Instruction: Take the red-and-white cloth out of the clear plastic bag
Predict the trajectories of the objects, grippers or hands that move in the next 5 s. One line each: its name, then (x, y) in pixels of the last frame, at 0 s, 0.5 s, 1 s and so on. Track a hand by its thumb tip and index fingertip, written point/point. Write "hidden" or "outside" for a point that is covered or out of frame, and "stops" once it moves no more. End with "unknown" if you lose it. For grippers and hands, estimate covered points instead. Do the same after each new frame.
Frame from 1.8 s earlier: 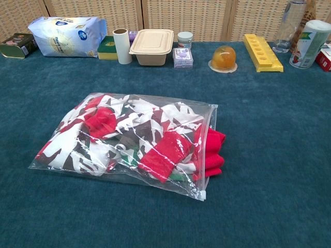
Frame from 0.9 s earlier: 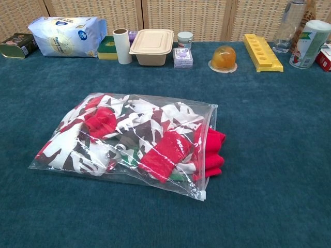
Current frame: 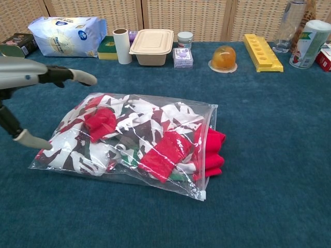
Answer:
clear plastic zip bag: (132, 142) (134, 146) (137, 148) (146, 144) (156, 135) (164, 109) (176, 94) (194, 107) (198, 110) stops
red-and-white patterned cloth: (136, 138) (137, 140) (141, 142) (150, 141) (158, 132) (167, 103) (184, 88) (203, 102) (207, 105) stops
left robot hand: (51, 147)/(96, 82) (95, 154)/(138, 97) (135, 160)/(175, 112) (154, 159)/(182, 122) (172, 142)/(186, 112) (175, 110)/(186, 76) (179, 98)/(197, 60) (195, 114)/(218, 75) (200, 116)/(222, 79) stops
right robot hand: outside outside outside outside outside outside outside (330, 93)/(319, 32) (314, 100)/(273, 44) (309, 89)/(261, 35) (309, 92)/(273, 48)

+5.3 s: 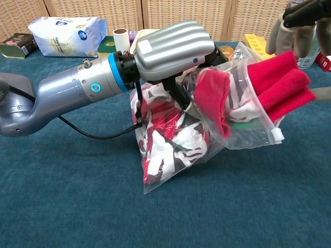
clear plastic zip bag: (199, 112) (201, 112) (201, 112) (202, 112) (203, 110) (207, 117) (213, 122) (218, 125) (219, 126) stops
red-and-white patterned cloth: (207, 107) (209, 107) (208, 106) (208, 105) (210, 104) (214, 111) (220, 116) (224, 119) (225, 120) (229, 120) (230, 120)
left robot hand: (201, 117)/(224, 81) (203, 117)/(226, 81) (203, 117)/(225, 81) (204, 117)/(224, 81) (204, 111)/(228, 63) (198, 104)/(233, 47) (156, 104)/(184, 64) (124, 110)/(141, 89) (137, 107)/(148, 92) (147, 104)/(155, 94) (147, 101)/(153, 93)
right robot hand: (309, 94)/(279, 56) (305, 90)/(269, 61) (295, 83)/(260, 58) (290, 71)/(266, 49) (293, 66)/(274, 43) (299, 70)/(279, 49) (308, 78)/(291, 60) (313, 85)/(297, 68) (315, 86)/(300, 69) (319, 86)/(305, 70) (321, 87)/(307, 71)

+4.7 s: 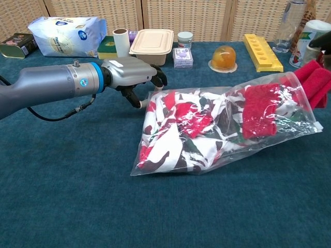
clear plastic zip bag: (223, 124) (219, 124) (208, 122) (184, 116) (148, 111) (107, 99) (72, 102) (63, 133) (66, 141) stops
red-and-white patterned cloth: (231, 120) (229, 120) (222, 118) (209, 113) (209, 101) (227, 87) (251, 94) (256, 124) (257, 128) stops
left robot hand: (149, 102)/(156, 94) (146, 101)/(151, 93) (135, 96)/(140, 89) (109, 88)/(113, 83) (74, 80)/(77, 76) (35, 74)/(39, 69) (7, 74)/(12, 67) (0, 79)/(9, 62) outside outside outside
right robot hand: (321, 86)/(307, 70) (321, 87)/(307, 71) (320, 88)/(305, 72) (317, 86)/(303, 69) (325, 68)/(314, 52) (330, 56)/(323, 39) outside outside outside outside outside

